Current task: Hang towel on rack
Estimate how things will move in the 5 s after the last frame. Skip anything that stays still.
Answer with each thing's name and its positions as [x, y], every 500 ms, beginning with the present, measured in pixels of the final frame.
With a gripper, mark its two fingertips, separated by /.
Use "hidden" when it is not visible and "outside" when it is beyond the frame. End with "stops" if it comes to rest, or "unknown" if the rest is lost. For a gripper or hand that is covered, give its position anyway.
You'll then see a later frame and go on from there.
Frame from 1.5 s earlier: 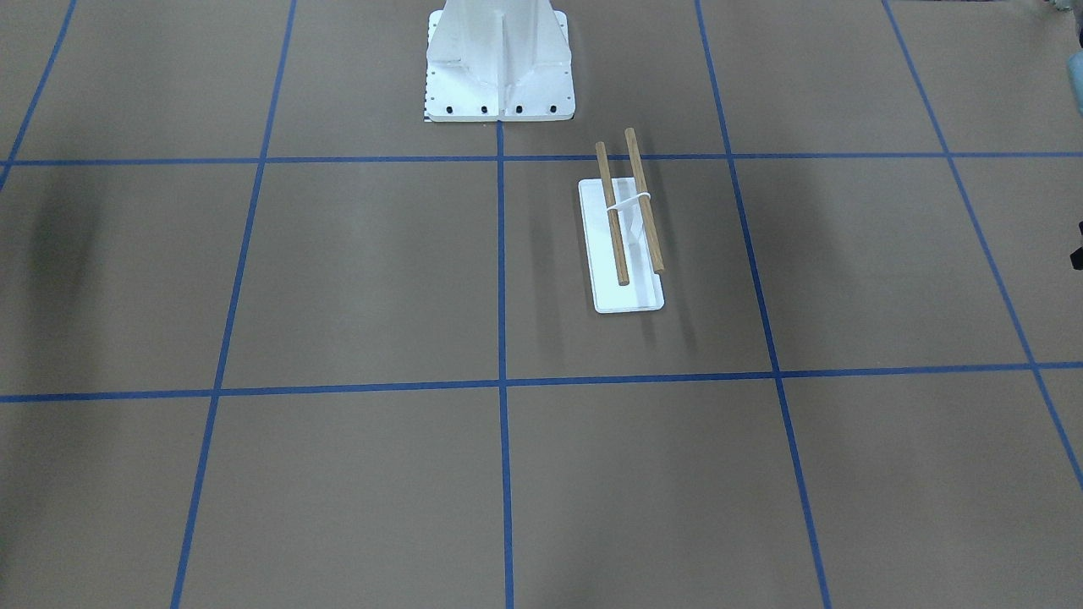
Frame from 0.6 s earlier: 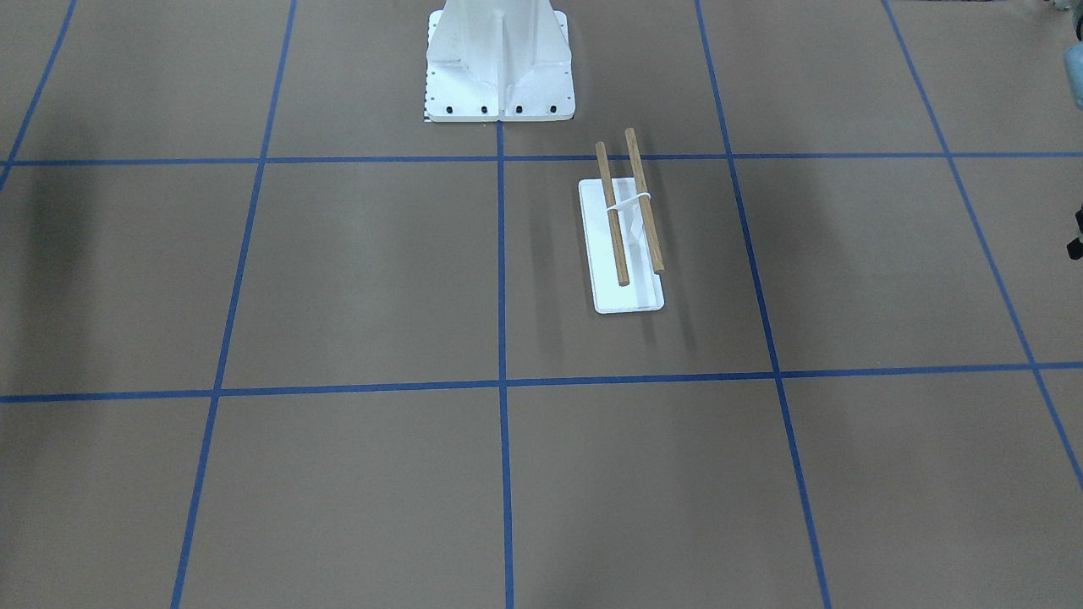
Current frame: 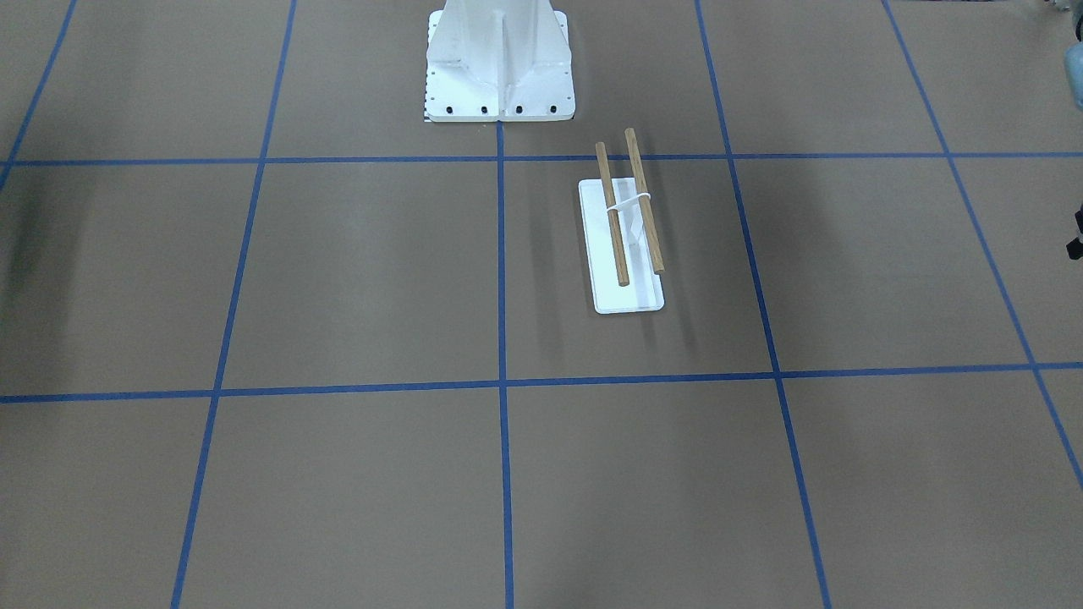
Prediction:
blue towel: hidden hidden hidden hidden hidden [71, 345] [196, 336] [322, 327] [429, 317] [461, 308] [473, 307]
robot's left gripper: outside/[1071, 255] outside/[1071, 256] outside/[1072, 262] outside/[1072, 263] outside/[1068, 276] [1065, 304]/[1013, 293] [951, 305]/[912, 299] [833, 286]/[807, 296] [710, 252]/[694, 280] [644, 231]/[637, 263] [607, 227]/[608, 265]
robot's right gripper: outside outside outside outside outside outside [186, 289]/[185, 289] [312, 288]/[312, 287] [390, 284]/[389, 283] [438, 270]/[438, 269] [463, 263]/[463, 262]

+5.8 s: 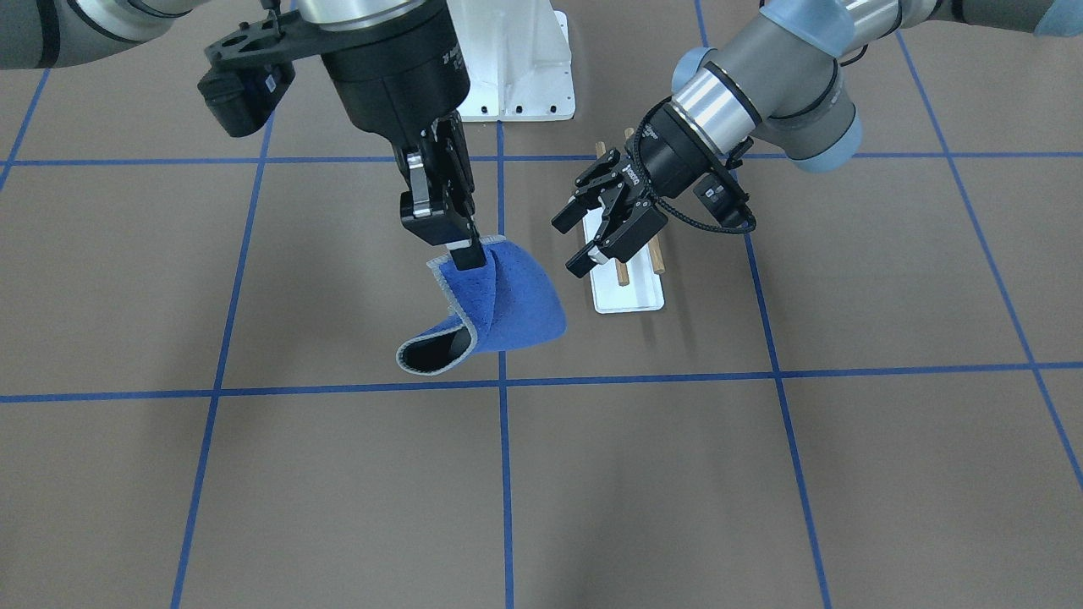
blue towel: [492, 304] [495, 315] [498, 325] [475, 350] [452, 373] [470, 368] [489, 362] [499, 349] [493, 316] [483, 277] [491, 271]
robot's left gripper: [558, 230]/[573, 271] [558, 244]/[586, 284] [558, 254]/[591, 294] [555, 250]/[587, 288] [553, 245]/[587, 283] [535, 243]/[575, 279] [507, 234]/[554, 268] [493, 241]/[540, 274] [498, 249]/[547, 282] [503, 255]/[554, 288] [512, 267]/[548, 289]
robot's right gripper: [473, 265]/[473, 264] [477, 259]/[477, 257] [479, 255]/[479, 254] [459, 277]/[459, 275] [415, 314]/[416, 313] [418, 316]/[419, 316] [458, 304]/[459, 303] [485, 278]/[486, 277] [485, 234]/[486, 233] [468, 190]/[469, 189] [462, 177]/[464, 176]

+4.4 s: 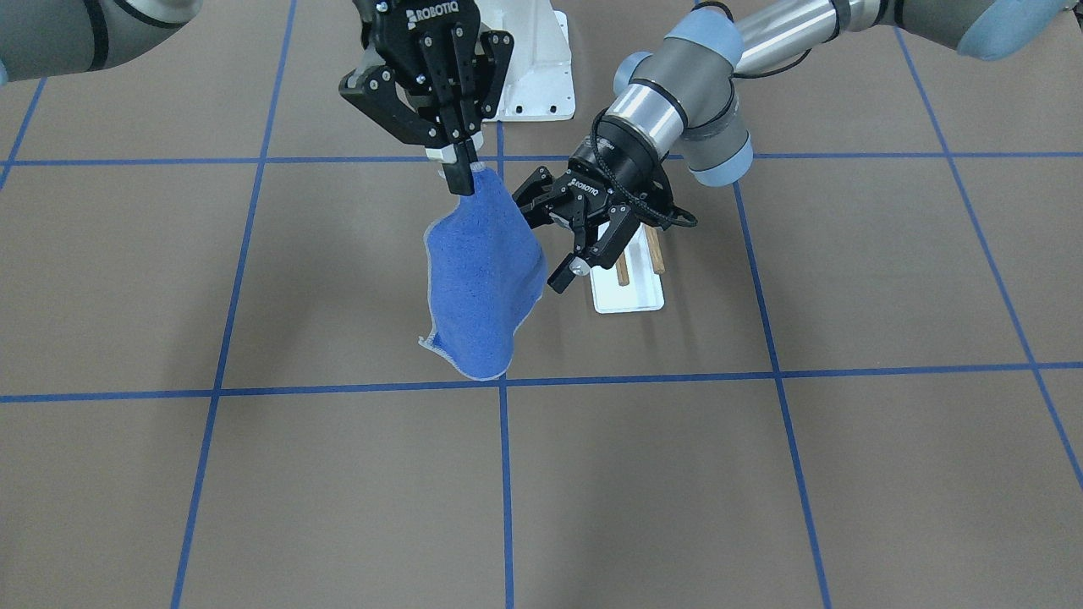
blue towel: [482, 277] [490, 271] [499, 286] [509, 304] [521, 310] [537, 299] [567, 285] [601, 262] [632, 223] [641, 212] [639, 214]
robot's left gripper: [502, 255]/[553, 288] [510, 264]/[551, 289] [531, 283]/[532, 283] [531, 282]/[532, 283] [534, 280]/[534, 280] [537, 256]/[536, 255] [580, 247]/[579, 246] [593, 211]/[592, 210] [654, 184]/[653, 183] [663, 199]/[657, 191] [691, 222]/[669, 197]
robot's right gripper: [468, 192]/[469, 191] [463, 177]/[464, 176] [451, 183]/[452, 182] [378, 192]/[426, 164] [338, 208]/[395, 168] [337, 232]/[362, 199] [319, 248]/[332, 221] [314, 253]/[326, 227] [315, 253]/[327, 227] [313, 259]/[324, 232] [307, 263]/[320, 235]

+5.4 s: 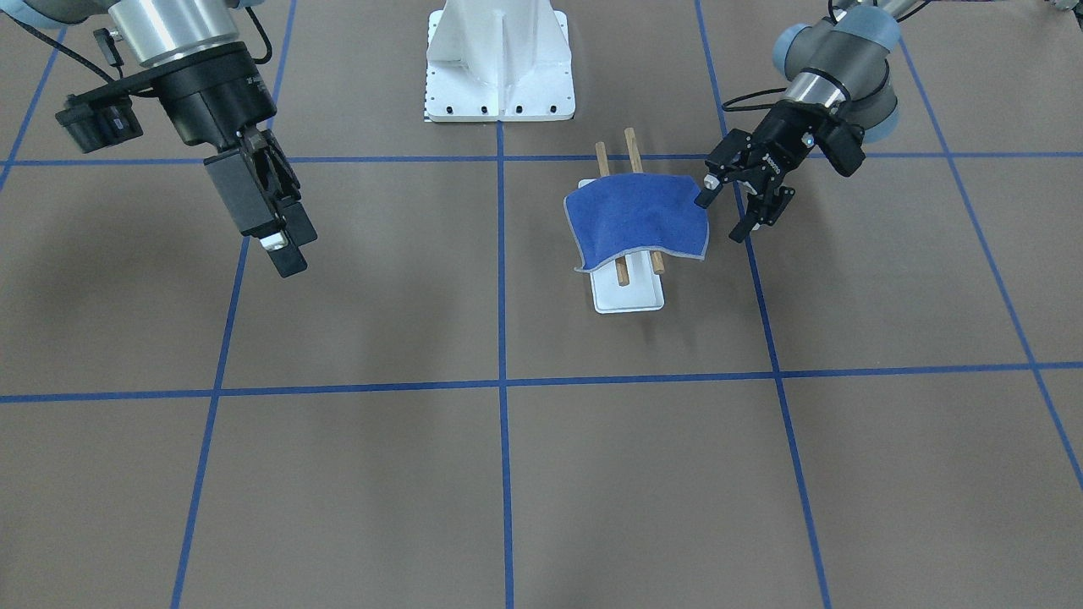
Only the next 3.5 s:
robot's left gripper: [733, 240]/[701, 208] [826, 281]/[791, 254] [994, 332]/[945, 323] outside/[1029, 347] outside outside outside/[1062, 270] outside/[1060, 269]
robot's right gripper: [297, 275]/[308, 246] [270, 300]/[276, 270] [184, 344]/[163, 313] [31, 388]/outside outside outside outside outside

